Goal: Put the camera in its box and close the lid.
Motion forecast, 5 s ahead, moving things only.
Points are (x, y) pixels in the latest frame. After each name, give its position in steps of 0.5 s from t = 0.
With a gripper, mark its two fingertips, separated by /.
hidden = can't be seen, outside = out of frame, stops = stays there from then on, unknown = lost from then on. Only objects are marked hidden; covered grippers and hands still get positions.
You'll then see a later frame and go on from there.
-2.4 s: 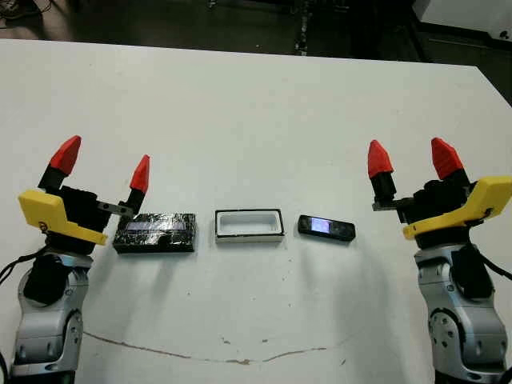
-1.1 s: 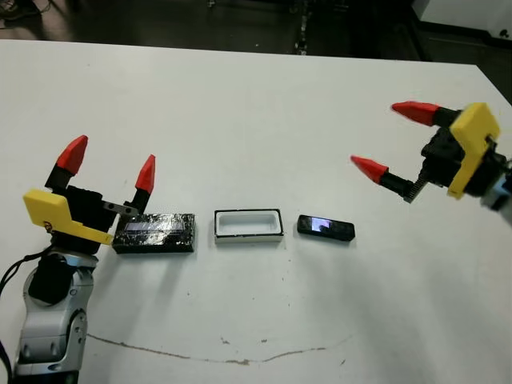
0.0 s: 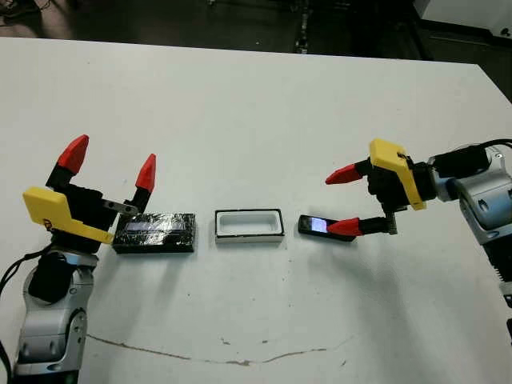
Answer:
black handheld camera: (326, 228) (326, 228) (326, 228) (326, 228) (325, 226) (325, 210) (295, 176) (259, 191) (248, 208) (248, 215) (248, 219)
right gripper: (326, 229)/(326, 182) (325, 237)/(323, 189) (323, 246)/(319, 197) (320, 248)/(317, 203) (316, 239)/(317, 209) (313, 217)/(318, 199) (284, 183)/(290, 166) (248, 200)/(251, 181) (237, 217)/(238, 197) (236, 225)/(238, 205) (236, 229)/(238, 209)

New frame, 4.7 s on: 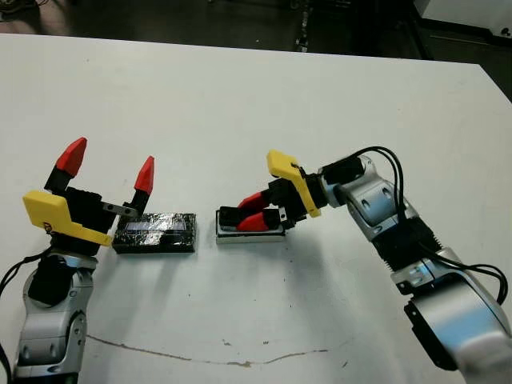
left gripper: (85, 138)/(152, 156) (85, 138)/(152, 157) (85, 138)/(153, 157) (86, 138)/(154, 157) (86, 138)/(154, 157) (87, 138)/(154, 157) (87, 138)/(154, 157) (89, 134)/(154, 159) (95, 125)/(157, 164) (136, 140)/(158, 205) (168, 169)/(157, 234)
right gripper: (236, 228)/(238, 208) (237, 230)/(238, 210) (240, 230)/(241, 210) (242, 230)/(242, 209) (245, 229)/(243, 208) (253, 231)/(253, 196) (265, 220)/(268, 178) (294, 192)/(307, 156) (335, 196)/(358, 181) (357, 196)/(367, 192) (360, 193)/(365, 192)

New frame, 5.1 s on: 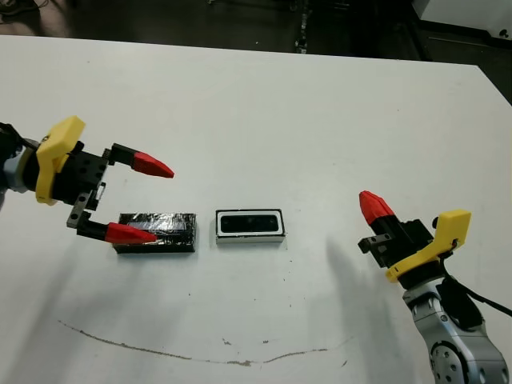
glossy black box lid: (155, 233) (155, 233) (155, 233) (156, 233) (157, 232) (158, 232) (161, 208) (179, 186) (200, 203) (214, 215) (226, 218)
left gripper: (174, 175)/(157, 238) (177, 188)/(160, 248) (174, 201)/(159, 257) (170, 210)/(159, 261) (165, 212)/(162, 252) (161, 213)/(164, 246) (159, 190)/(169, 221) (172, 168)/(188, 197) (196, 185)/(206, 215) (212, 197)/(218, 228) (224, 200)/(228, 232)
right gripper: (360, 193)/(365, 191) (360, 194)/(365, 192) (360, 194)/(365, 192) (360, 195)/(365, 193) (360, 195)/(364, 194) (359, 196)/(364, 194) (360, 196)/(364, 194) (359, 196)/(364, 194) (357, 196)/(362, 195) (355, 198)/(360, 197) (354, 201)/(358, 199)

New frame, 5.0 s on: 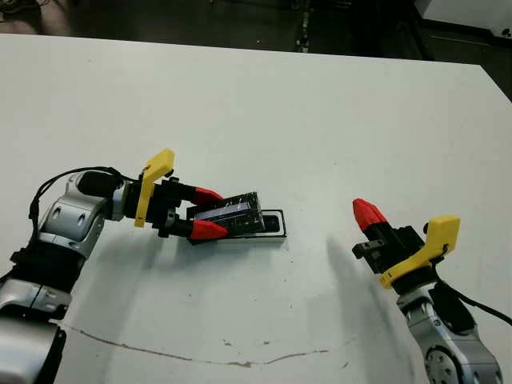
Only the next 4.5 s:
glossy black box lid: (226, 218) (238, 219) (252, 222) (255, 224) (257, 225) (253, 225) stops
left gripper: (224, 200)/(228, 232) (237, 202)/(241, 234) (252, 204)/(257, 237) (258, 206)/(262, 239) (263, 207)/(265, 242) (263, 203)/(263, 244) (223, 195)/(225, 243) (167, 190)/(173, 238) (152, 148)/(178, 179) (153, 137)/(181, 149)
right gripper: (354, 201)/(358, 199) (354, 201)/(359, 199) (354, 201)/(359, 199) (355, 201)/(360, 199) (355, 201)/(360, 199) (354, 200)/(359, 198) (354, 200)/(359, 199) (354, 201)/(358, 199) (358, 193)/(364, 192) (371, 176)/(377, 174)

